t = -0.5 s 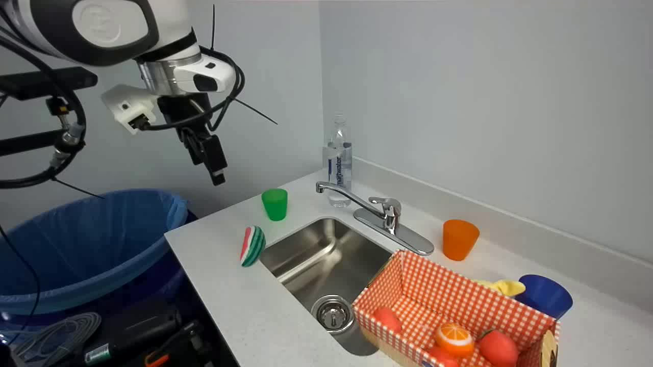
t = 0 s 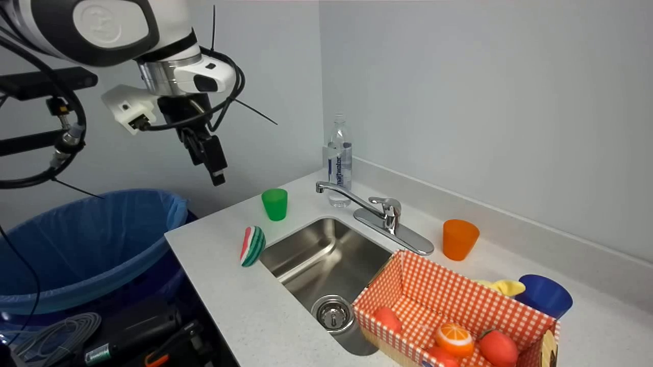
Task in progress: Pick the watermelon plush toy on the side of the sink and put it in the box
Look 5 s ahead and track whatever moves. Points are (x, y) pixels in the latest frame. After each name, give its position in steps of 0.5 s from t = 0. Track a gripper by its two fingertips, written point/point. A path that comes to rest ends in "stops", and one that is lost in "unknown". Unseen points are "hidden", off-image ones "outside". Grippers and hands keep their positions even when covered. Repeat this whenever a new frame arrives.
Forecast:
watermelon plush toy: (252, 246) (252, 246) (252, 246) (252, 246) (252, 246) (252, 246) (252, 246) (252, 246) (249, 237) (260, 206) (280, 177)
gripper: (220, 182)/(201, 164) (220, 183)/(201, 165) (230, 186)/(207, 170) (254, 195)/(228, 184) (258, 219)/(232, 209) (263, 228)/(235, 221) (264, 228)/(234, 224) (267, 243)/(237, 242) (260, 241)/(247, 239) (266, 205)/(263, 205) (285, 179)/(281, 178)

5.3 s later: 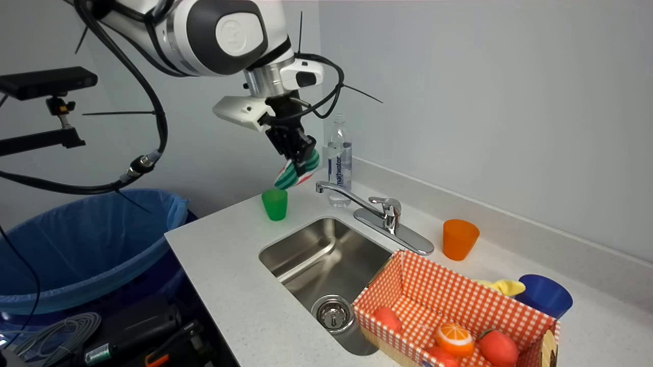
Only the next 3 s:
watermelon plush toy: (296, 169) (341, 180) (387, 212) (412, 249) (428, 271) (433, 264) (434, 252)
gripper: (302, 174)/(299, 173) (344, 188)/(342, 186) (388, 222)/(385, 219) (412, 265)/(410, 260) (424, 287)/(422, 281) (439, 284)/(437, 278) (431, 263)/(429, 258)

